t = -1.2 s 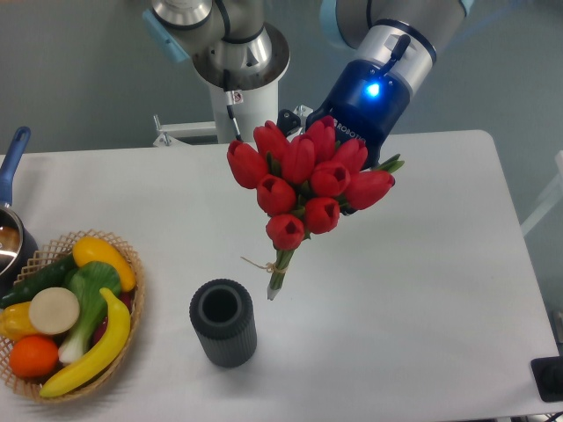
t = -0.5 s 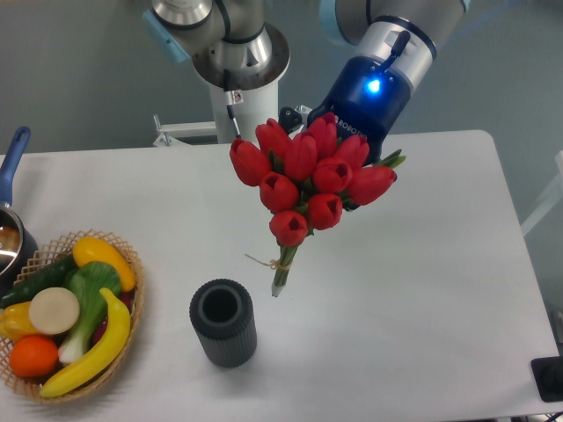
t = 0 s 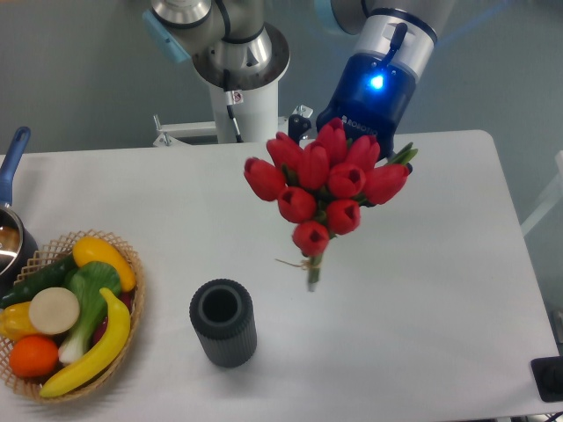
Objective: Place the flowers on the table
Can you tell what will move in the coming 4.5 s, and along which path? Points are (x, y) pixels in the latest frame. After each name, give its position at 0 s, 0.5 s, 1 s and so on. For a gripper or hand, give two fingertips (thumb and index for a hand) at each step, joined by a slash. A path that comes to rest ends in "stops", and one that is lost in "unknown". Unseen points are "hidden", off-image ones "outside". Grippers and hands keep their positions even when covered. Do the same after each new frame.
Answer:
red tulip bouquet: (325, 193) (332, 220) (337, 242) (345, 251) (350, 258) (349, 269) (347, 277) (346, 282) (344, 286) (343, 288)
dark gray ribbed vase: (223, 323) (223, 323) (223, 323) (221, 320) (217, 314) (214, 308) stops
human hand: outside outside (200, 414)/(244, 395) (191, 398)/(237, 373) outside outside outside outside outside outside
gripper: (332, 235)/(297, 220) (364, 240)/(331, 233) (363, 258)/(335, 251) (372, 252)/(349, 242) (382, 255)/(361, 244) (369, 270)/(350, 259) (366, 274)/(348, 262) (374, 283)/(340, 259) (379, 284)/(342, 257) (386, 271)/(355, 233)

